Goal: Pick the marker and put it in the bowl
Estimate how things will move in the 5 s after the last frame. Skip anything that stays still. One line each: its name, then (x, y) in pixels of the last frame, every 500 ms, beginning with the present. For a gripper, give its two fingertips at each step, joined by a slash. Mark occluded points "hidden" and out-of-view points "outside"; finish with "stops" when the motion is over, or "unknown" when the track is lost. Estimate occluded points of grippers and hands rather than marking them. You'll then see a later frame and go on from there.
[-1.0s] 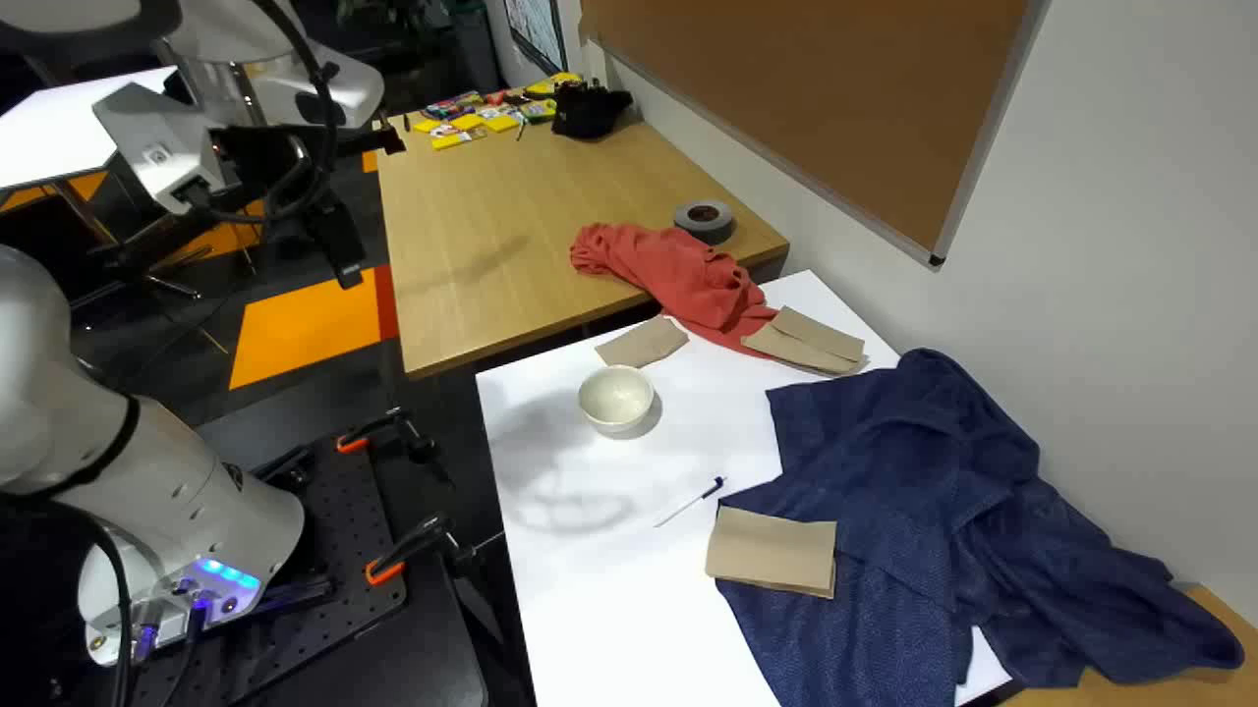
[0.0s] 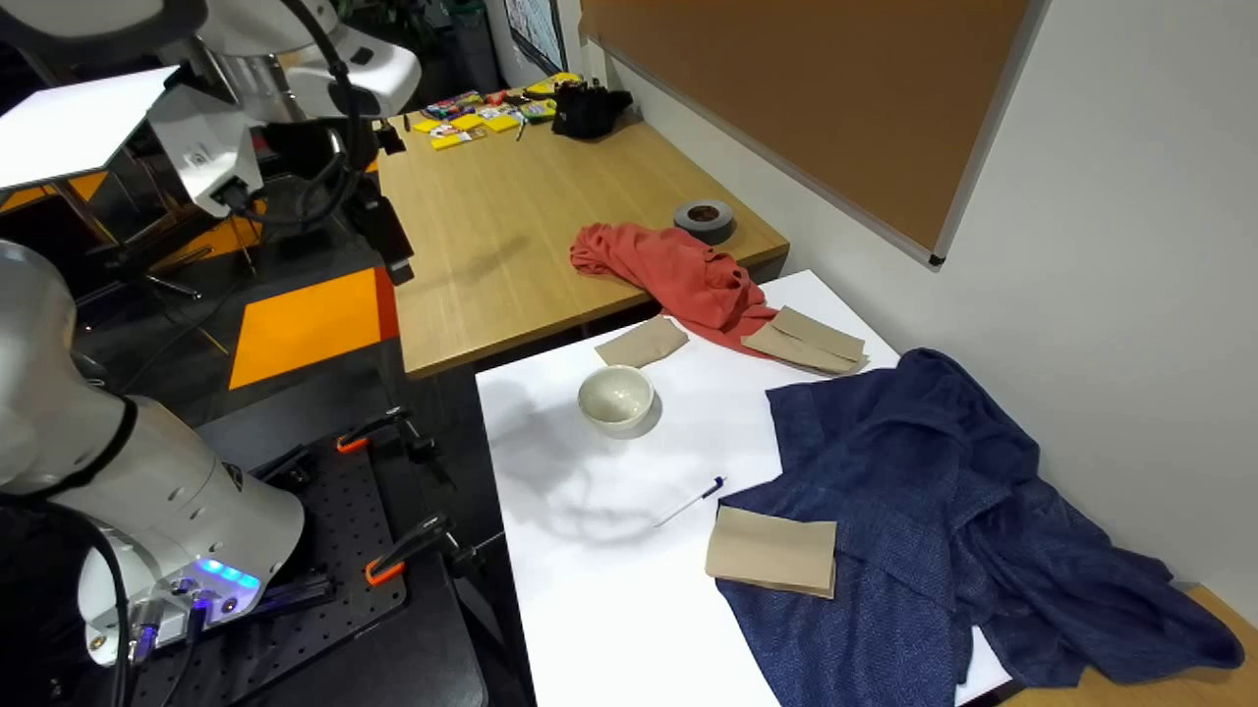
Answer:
gripper: (403, 276)/(365, 233) (500, 305)/(467, 262) (578, 360)/(551, 313) (598, 400)/(576, 350) (611, 405)/(590, 354) (649, 435)/(632, 383) (672, 471)/(653, 421) (686, 498)/(663, 449) (697, 513)/(668, 466) stops

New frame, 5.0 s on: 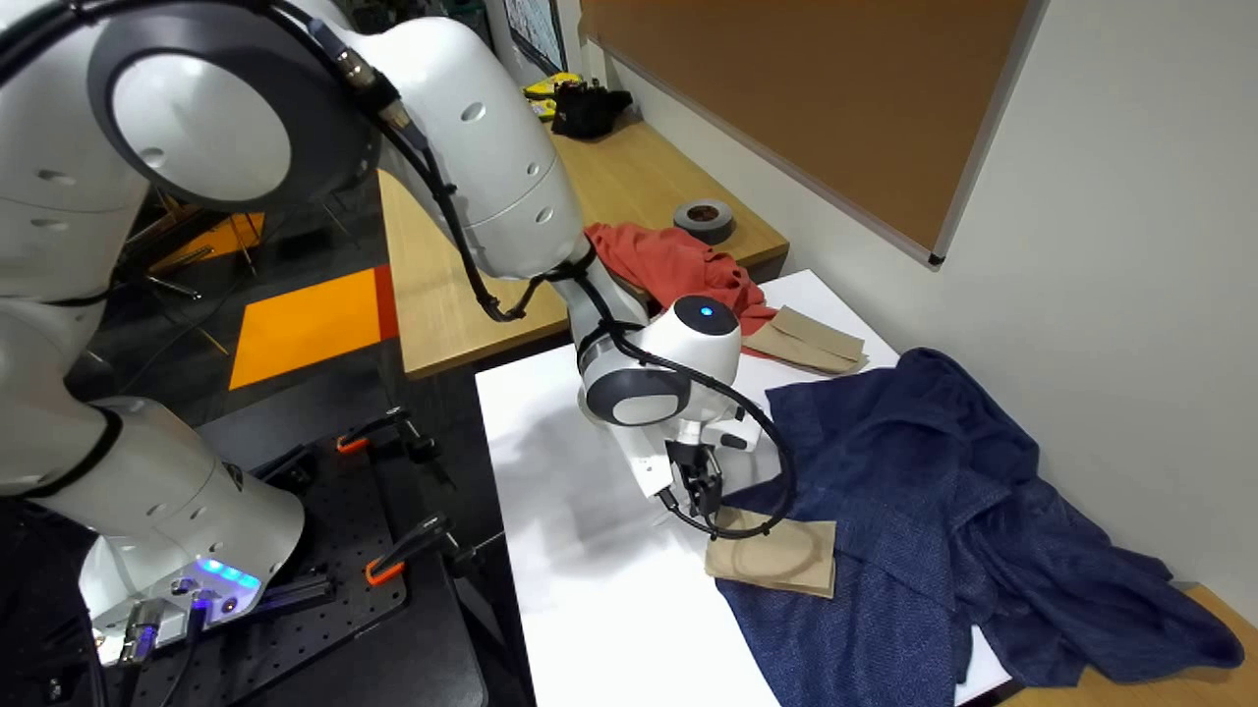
white marker with dark cap: (690, 503) (690, 503) (690, 503) (688, 500) (663, 457) (637, 414) (615, 376) (613, 372) (612, 368) (620, 373) (627, 380)
gripper: (697, 513)/(668, 468) (703, 515)/(674, 471) (698, 511)/(682, 486) (695, 505)/(691, 499) (703, 476)/(699, 470) (669, 413)/(664, 408) (626, 362)/(620, 359) (617, 349)/(610, 347) (618, 353)/(612, 351) (629, 356)/(623, 354) (632, 366)/(625, 364)

